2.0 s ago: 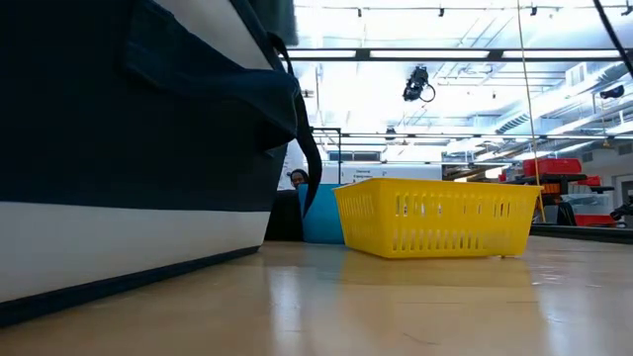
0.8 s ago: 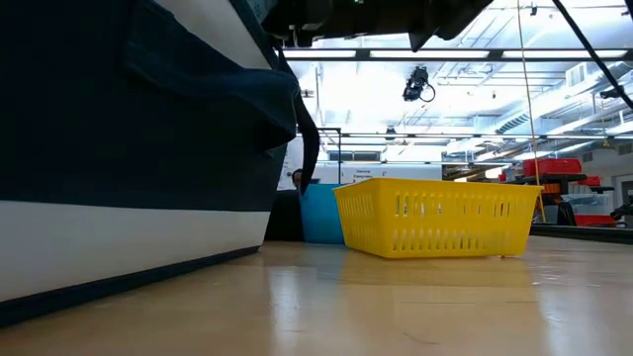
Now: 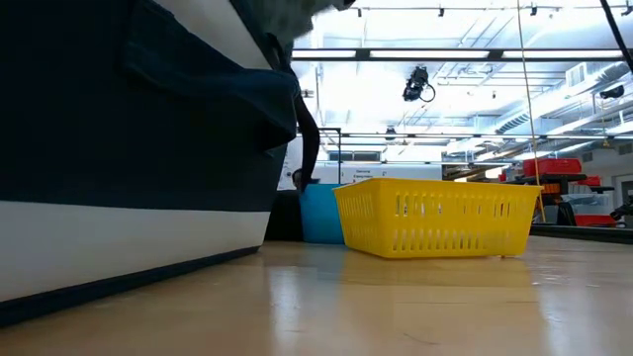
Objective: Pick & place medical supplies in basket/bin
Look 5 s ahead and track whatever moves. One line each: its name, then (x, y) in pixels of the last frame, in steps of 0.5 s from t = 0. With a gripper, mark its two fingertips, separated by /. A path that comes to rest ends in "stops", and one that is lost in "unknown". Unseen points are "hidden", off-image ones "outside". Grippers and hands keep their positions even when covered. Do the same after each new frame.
grey floral-patterned cloth: (293, 8) (307, 19) (322, 29) (330, 37) (331, 38) (332, 41) stops
robot's left gripper: (181, 61)/(143, 45) (203, 70)/(167, 57) (259, 21)/(242, 10) (222, 68)/(217, 59) (228, 143)/(226, 138) (227, 154)/(224, 149) (229, 135)/(228, 131) (222, 162)/(224, 159) (216, 180)/(218, 177) stops
robot's right gripper: outside outside (421, 16)/(414, 38) (423, 21)/(416, 40) (407, 92)/(408, 93) (405, 133)/(398, 137) (410, 160)/(404, 163) (411, 165)/(405, 167) (407, 158)/(402, 160) stops

